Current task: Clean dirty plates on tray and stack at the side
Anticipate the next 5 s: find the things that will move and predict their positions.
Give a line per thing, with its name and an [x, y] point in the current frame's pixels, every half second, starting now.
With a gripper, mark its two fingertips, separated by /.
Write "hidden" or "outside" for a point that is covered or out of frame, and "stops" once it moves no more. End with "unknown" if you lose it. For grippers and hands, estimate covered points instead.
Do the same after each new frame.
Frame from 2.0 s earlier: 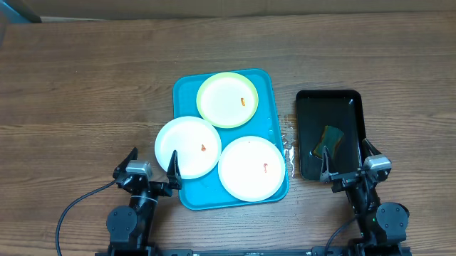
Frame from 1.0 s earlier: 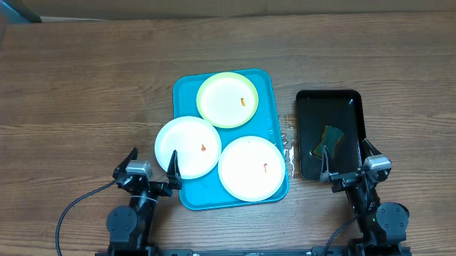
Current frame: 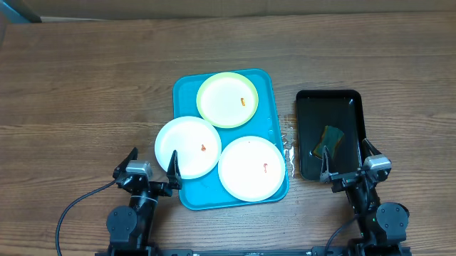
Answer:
robot's left gripper: [137, 150]/[174, 152] [137, 150]/[174, 152] [137, 150]/[174, 152] [137, 150]/[174, 152] [143, 150]/[177, 153] [151, 146]/[185, 156] [149, 138]/[184, 136] [165, 131]/[196, 131] [162, 151]/[191, 146] [186, 156]/[215, 156] [200, 161]/[232, 166]
robot's right gripper: [324, 148]/[361, 141] [324, 148]/[361, 141] [324, 148]/[361, 141] [324, 148]/[361, 141] [323, 147]/[358, 142] [312, 154]/[343, 142] [312, 140]/[346, 134] [297, 115]/[319, 121] [319, 124]/[337, 131] [325, 137]/[333, 140] [330, 146]/[330, 146]

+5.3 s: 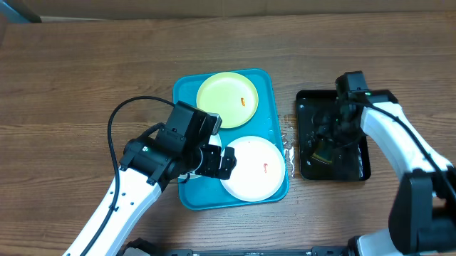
green and yellow sponge: [326, 146] [325, 149] [321, 149] [315, 144] [313, 145] [313, 142] [313, 144] [313, 146] [312, 146] [315, 146] [303, 148]
robot's left gripper: [199, 156]/[234, 162] [198, 154]/[232, 160] [198, 154]/[232, 160] [198, 154]/[232, 160] [198, 154]/[232, 160] [198, 154]/[232, 160] [197, 154]/[232, 160] [193, 164]/[228, 168] [195, 169]/[229, 171] [204, 171]/[231, 173] [212, 176]/[227, 178]
robot's right gripper: [324, 139]/[337, 144] [332, 145]/[338, 149] [324, 144]/[327, 145] [314, 129]/[331, 135] [322, 145]/[322, 145] [316, 139]/[333, 144] [319, 154]/[320, 154] [313, 136]/[329, 142] [319, 144]/[324, 145] [324, 146]/[324, 146] [307, 146]/[307, 146]

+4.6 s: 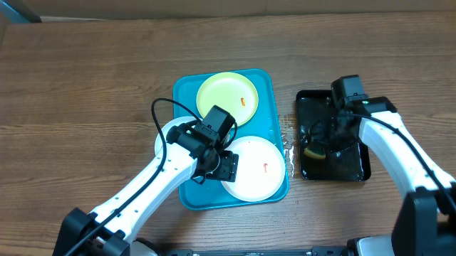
pale pink plate: [252, 169] [251, 170] [250, 171] [249, 173] [247, 175] [245, 176] [242, 177] [239, 178] [238, 177] [237, 175] [238, 172]
pale blue plate: [188, 147] [187, 146] [186, 146] [185, 145] [185, 145] [185, 145] [183, 144] [182, 142] [180, 141] stops
green and yellow sponge: [316, 146] [299, 148] [283, 150] [267, 152] [252, 158] [243, 164] [244, 173] [245, 183] [247, 183] [262, 171] [280, 156]
robot's left gripper: [206, 171]/[231, 173] [214, 174]/[227, 176] [218, 176]/[219, 176] [216, 176]/[216, 176] [212, 179]/[213, 179] [212, 179]/[212, 179] [209, 179]/[209, 178] stops
robot's right gripper: [322, 141]/[322, 141] [302, 149]/[302, 149] [278, 156]/[279, 155] [274, 151]/[274, 151] [255, 159]/[255, 159] [254, 160]/[254, 160] [265, 168]/[265, 168] [255, 178]/[255, 178] [256, 180]/[256, 181] [275, 175]/[275, 175] [280, 163]/[280, 163]

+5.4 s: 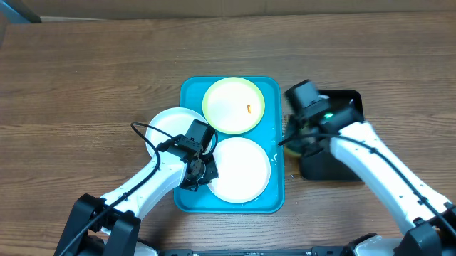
pale pink plate: [238, 170] [240, 171] [246, 164] [264, 142] [296, 119] [322, 101] [329, 95] [330, 93] [330, 93] [330, 92] [327, 89]
green and yellow sponge: [294, 144] [320, 142] [324, 144] [326, 143] [326, 143] [326, 143] hidden hidden hidden hidden hidden
robot's left gripper: [204, 177]/[204, 177] [205, 176]/[205, 176] [210, 170]/[210, 170] [231, 120]/[231, 120] [277, 94]/[277, 94] [300, 88]/[300, 88] [309, 79]/[309, 79] [313, 76]/[313, 76] [315, 76]/[315, 76] [315, 75]/[315, 75] [321, 67]/[321, 67]
robot's right gripper: [306, 138]/[306, 138] [329, 139]/[336, 143] [337, 110]/[351, 118] [376, 115]/[390, 129] [373, 120]/[388, 134] stops

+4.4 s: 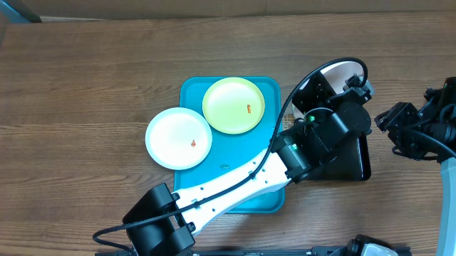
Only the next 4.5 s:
pale pink plate: [331, 93] [327, 90] [324, 86] [294, 92] [190, 107] [109, 124] [102, 137] [98, 139] stops
pale blue plate: [179, 139] [179, 139] [179, 139] [179, 139] [179, 139] [179, 139] [179, 139] [179, 139] [184, 140] [193, 143]
robot's left gripper: [315, 76]/[315, 76] [321, 67]/[321, 67] [315, 65]/[315, 65] [286, 92]/[287, 92] [143, 109]/[143, 109] [76, 143]/[76, 143] [65, 145]/[77, 133] [128, 126]/[151, 120] [144, 136]/[154, 135] [157, 146]/[157, 146]
robot's right gripper: [372, 122]/[387, 136] [372, 122]/[387, 136] [372, 124]/[386, 138] [372, 125]/[386, 138] [371, 125]/[386, 139] [371, 126]/[386, 139] [371, 126]/[386, 139] [364, 125]/[380, 137] [353, 125]/[369, 136] [352, 124]/[369, 135]

